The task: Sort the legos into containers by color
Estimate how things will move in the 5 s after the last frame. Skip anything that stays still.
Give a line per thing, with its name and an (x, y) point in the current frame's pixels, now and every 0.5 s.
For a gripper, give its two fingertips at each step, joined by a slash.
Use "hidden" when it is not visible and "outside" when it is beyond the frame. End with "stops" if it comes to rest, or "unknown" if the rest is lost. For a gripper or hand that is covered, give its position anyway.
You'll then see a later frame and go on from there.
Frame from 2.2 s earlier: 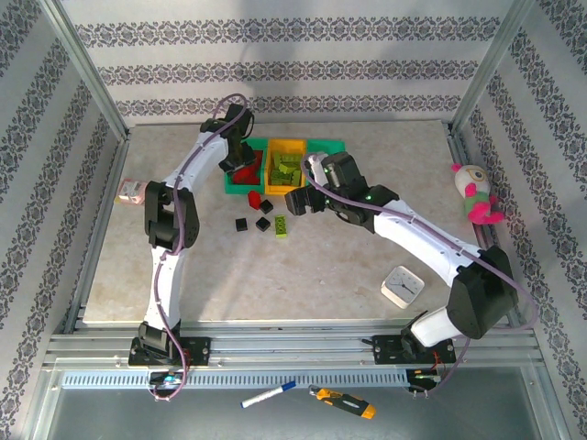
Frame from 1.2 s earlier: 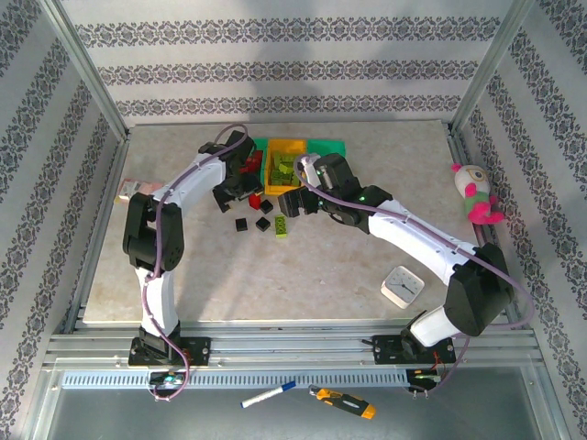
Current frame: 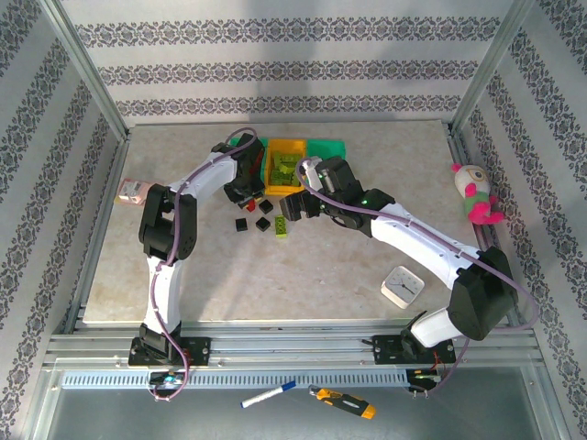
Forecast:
red lego brick: (250, 203) (249, 177) (248, 160) stops
lime green lego brick: (281, 225) (281, 225) (281, 225) (281, 225) (281, 225) (281, 225) (281, 225) (281, 226) hidden hidden (277, 173)
robot's left gripper: (248, 205)/(254, 201) (245, 181)/(251, 177) (248, 158)/(254, 155) (231, 164)/(256, 150) (222, 165)/(252, 153) (205, 216)/(235, 203) (195, 238)/(225, 222) (198, 240)/(228, 225) (210, 225)/(242, 222) (229, 210)/(258, 219) (235, 208)/(263, 220)
robot's right gripper: (285, 203)/(313, 192) (283, 203)/(312, 192) (283, 202)/(312, 191) (283, 199)/(312, 188) (281, 201)/(309, 190) (274, 213)/(302, 205) (272, 227)/(292, 220) (279, 229)/(288, 226) (282, 210)/(289, 208) (279, 168)/(287, 167) (274, 162)/(291, 160)

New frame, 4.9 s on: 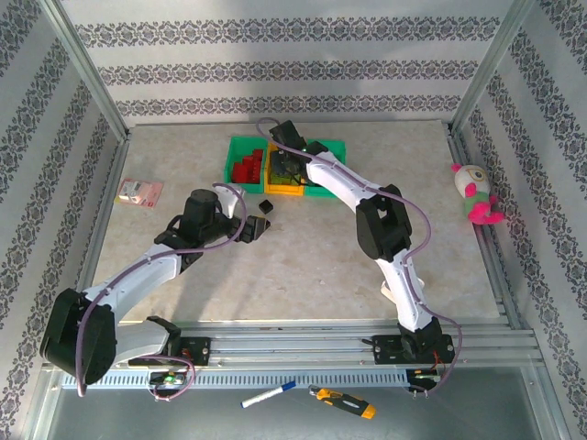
black lego brick: hidden (241, 225) (241, 225) (241, 225) hidden hidden hidden (319, 170) stops
robot's left gripper: (235, 207)/(262, 219) (233, 200)/(262, 202) (226, 220)/(251, 216) (230, 228)/(246, 224) (237, 221)/(245, 218) (261, 181)/(269, 179) (306, 168)/(314, 167) (311, 157)/(332, 156) (287, 157)/(318, 159) (230, 196)/(262, 194) (196, 224)/(229, 220)
robot's right gripper: (278, 163)/(288, 163) (279, 163)/(305, 160) (275, 179)/(302, 173) (272, 180)/(298, 174) (277, 186)/(304, 180) (312, 191)/(340, 191) (340, 188)/(369, 190) (344, 194)/(374, 197) (327, 200)/(355, 201) (277, 209)/(303, 204) (253, 202)/(276, 195)

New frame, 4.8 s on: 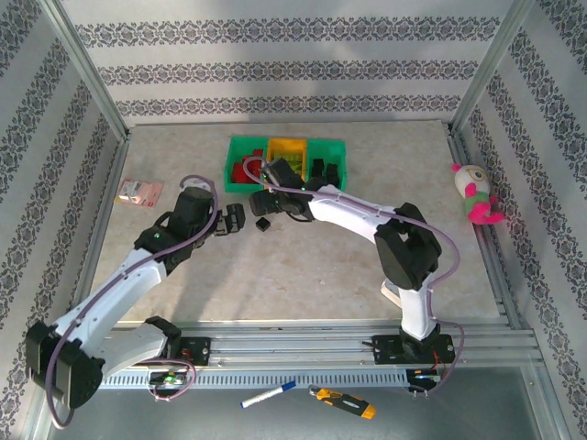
robot's left gripper: (204, 214)/(237, 211) (191, 230)/(225, 226) (194, 232)/(227, 229) (201, 234)/(234, 233) (223, 224)/(253, 232) (244, 218)/(266, 239) (254, 216)/(272, 239) (256, 210)/(270, 232) (257, 208)/(270, 226) (256, 219)/(266, 232) (259, 223)/(264, 228)
robot's right gripper: (258, 203)/(282, 197) (254, 209)/(273, 202) (260, 212)/(270, 208) (270, 212)/(276, 209) (306, 179)/(313, 178) (325, 155)/(332, 155) (318, 152)/(335, 152) (325, 160)/(348, 161) (325, 182)/(349, 182) stops

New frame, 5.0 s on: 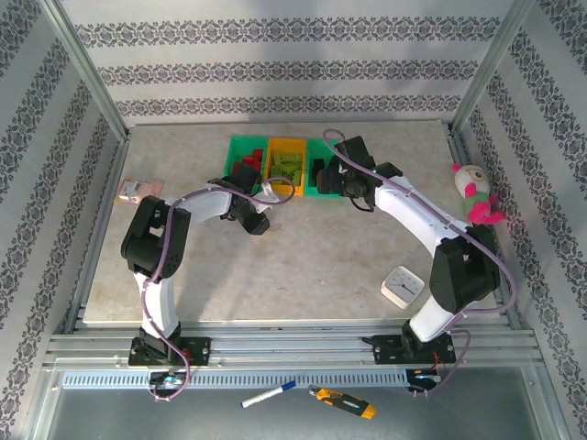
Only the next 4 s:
robot's left gripper: (259, 222)/(264, 228) (273, 196)/(278, 202) (307, 161)/(313, 167) (321, 149)/(326, 154) (309, 148)/(330, 168) (257, 165)/(284, 184) (185, 205)/(217, 211) (178, 206)/(209, 208) (176, 205)/(206, 206)
robot's right gripper: (325, 183)/(350, 184) (334, 181)/(360, 184) (346, 184)/(373, 190) (349, 186)/(376, 191) (354, 187)/(381, 193) (360, 185)/(393, 189) (389, 195)/(422, 201) (388, 205)/(419, 209) (387, 201)/(419, 205)

